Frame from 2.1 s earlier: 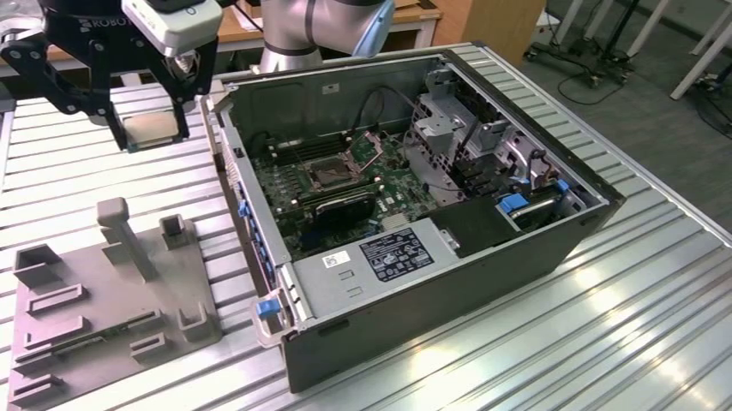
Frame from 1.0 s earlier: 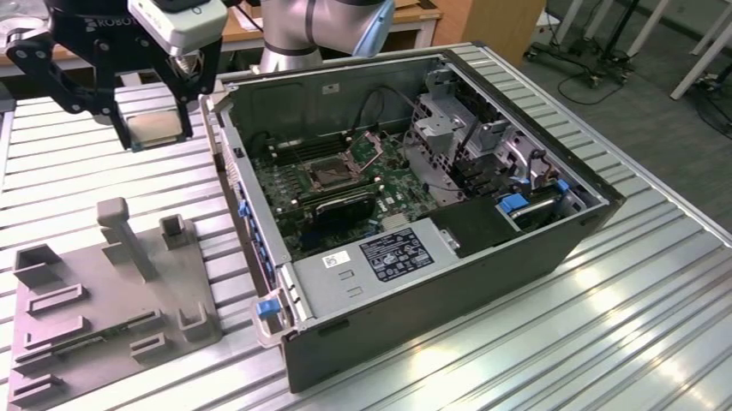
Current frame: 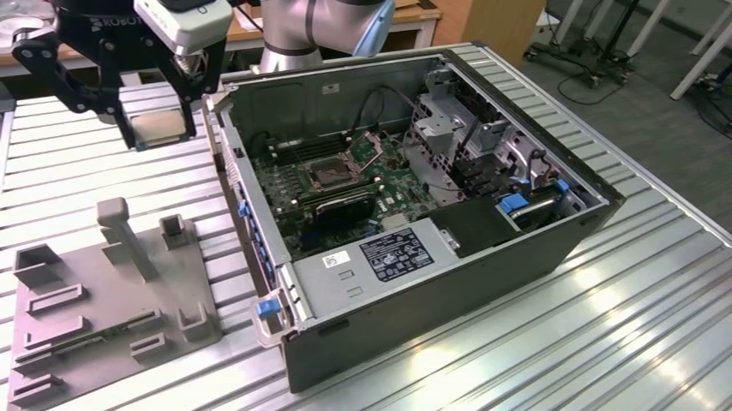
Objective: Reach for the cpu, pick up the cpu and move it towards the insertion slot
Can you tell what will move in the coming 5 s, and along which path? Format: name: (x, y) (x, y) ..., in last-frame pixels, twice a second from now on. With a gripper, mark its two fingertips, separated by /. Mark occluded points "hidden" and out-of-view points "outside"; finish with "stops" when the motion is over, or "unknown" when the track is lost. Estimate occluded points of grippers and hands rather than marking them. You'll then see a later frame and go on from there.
silver square CPU: (159, 128) (161, 127) (163, 127) (166, 126) (168, 126) (170, 125) (173, 124) (177, 124) (179, 124) stops
black Robotiq gripper: (136, 146)/(190, 136) (138, 146)/(192, 135) (140, 146)/(194, 135) (143, 145)/(196, 134) (145, 145)/(199, 134) (147, 144)/(201, 133) (150, 144)/(204, 132) (154, 143)/(207, 132) (156, 143)/(209, 132) stops

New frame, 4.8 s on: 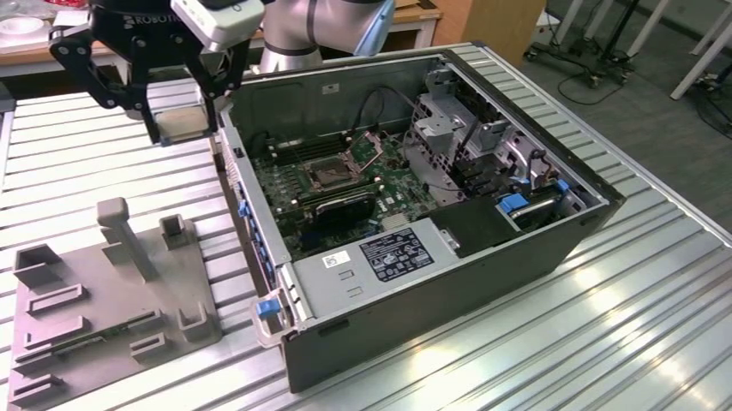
silver square CPU: (182, 123) (184, 123) (186, 123) (188, 123) (191, 122) (193, 121) (195, 121) (197, 121) stops
black Robotiq gripper: (160, 142)/(212, 131) (162, 142)/(214, 131) (164, 142)/(216, 130) (167, 141)/(218, 130) (169, 140)/(220, 129) (171, 139)/(223, 129) (173, 139)/(224, 129) (176, 138)/(226, 128) stops

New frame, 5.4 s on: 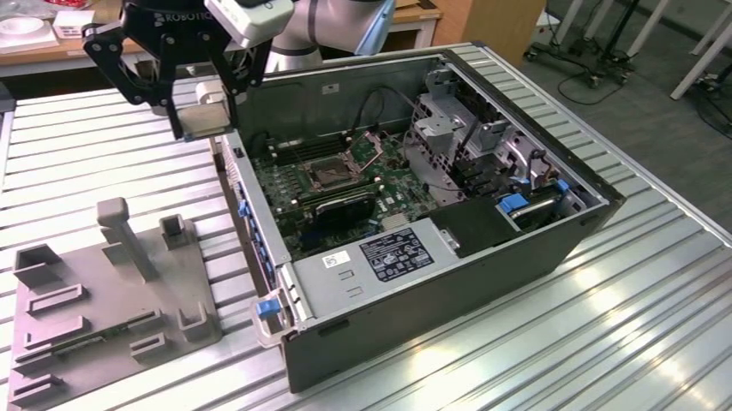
silver square CPU: (204, 120) (207, 119) (211, 118) (215, 118) (219, 117) (222, 115) (226, 115) (230, 114) (234, 113) (237, 113) (241, 112)
black Robotiq gripper: (182, 137)/(232, 127) (185, 137)/(235, 126) (189, 137)/(239, 125) (193, 136)/(243, 124) (197, 134)/(246, 124) (201, 134)/(250, 123) (206, 133)/(254, 122) (210, 132)/(258, 121) (213, 132)/(261, 120) (217, 131)/(264, 120) (220, 130)/(267, 119)

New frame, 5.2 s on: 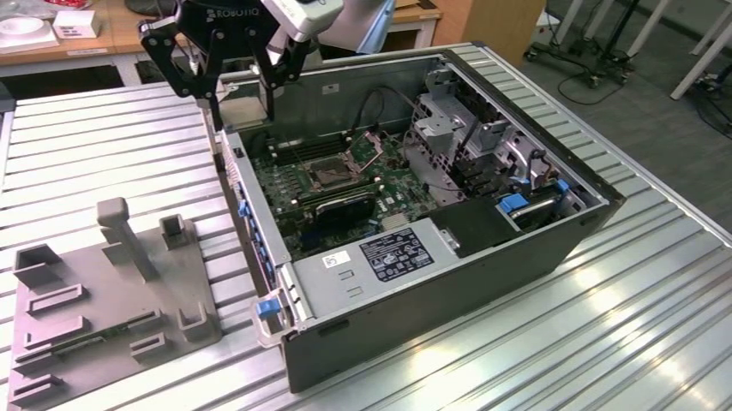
silver square CPU: (242, 112) (244, 112) (245, 112) (247, 111) (250, 111) (252, 111) (252, 111) (252, 110) (258, 109) (265, 108) (273, 107)
black Robotiq gripper: (222, 130)/(269, 119) (223, 130)/(270, 119) (224, 129)/(271, 119) (227, 128)/(274, 118) (229, 128)/(276, 117) (231, 128)/(278, 116) (231, 128)/(278, 116) (231, 127)/(278, 116) (237, 126)/(283, 115) (245, 124)/(291, 114) (253, 123)/(298, 112)

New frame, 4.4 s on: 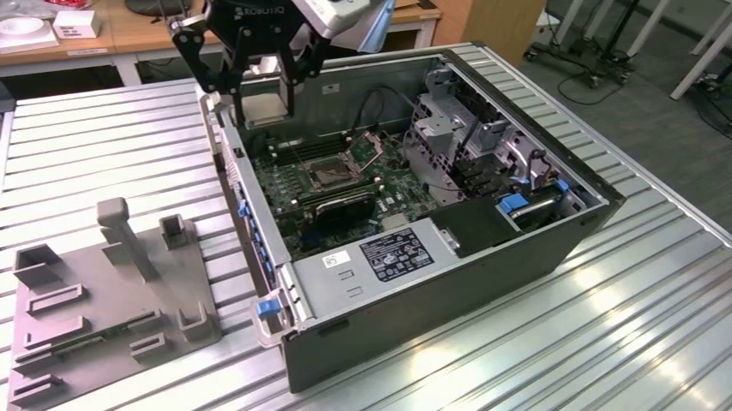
silver square CPU: (263, 108) (271, 107) (277, 106) (280, 105) (283, 105) (285, 104) (289, 104) (292, 103) (296, 102) (300, 102) (304, 101)
black Robotiq gripper: (244, 124)/(289, 114) (251, 123)/(296, 113) (257, 122)/(302, 112) (260, 121)/(305, 111) (263, 121)/(308, 111) (266, 120)/(311, 110) (269, 119)/(314, 109) (273, 118)/(317, 109) (277, 117)/(321, 108) (281, 116)/(325, 107) (286, 116)/(329, 106)

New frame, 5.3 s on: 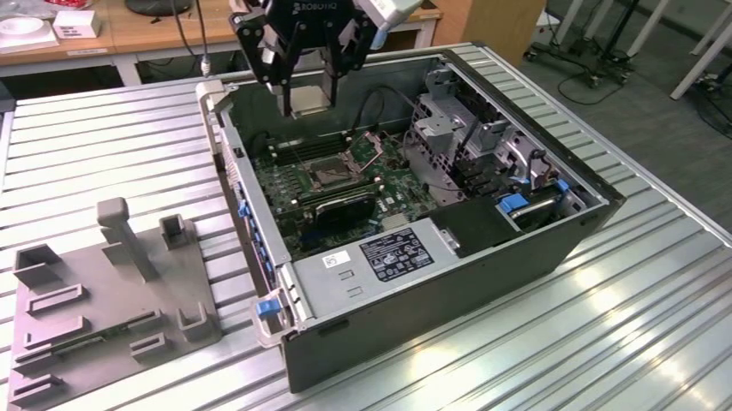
silver square CPU: (307, 100) (312, 99) (316, 98) (317, 98) (319, 98) (322, 97) (325, 96) (329, 96) (333, 95) (337, 94) (341, 94)
black Robotiq gripper: (289, 115)/(332, 105) (295, 114)/(337, 105) (298, 113)/(340, 104) (299, 113)/(341, 103) (300, 113)/(343, 103) (304, 112)/(346, 102) (308, 111)/(350, 101) (312, 111)/(353, 100) (316, 110)/(357, 99) (320, 109)/(361, 99) (324, 108)/(365, 98)

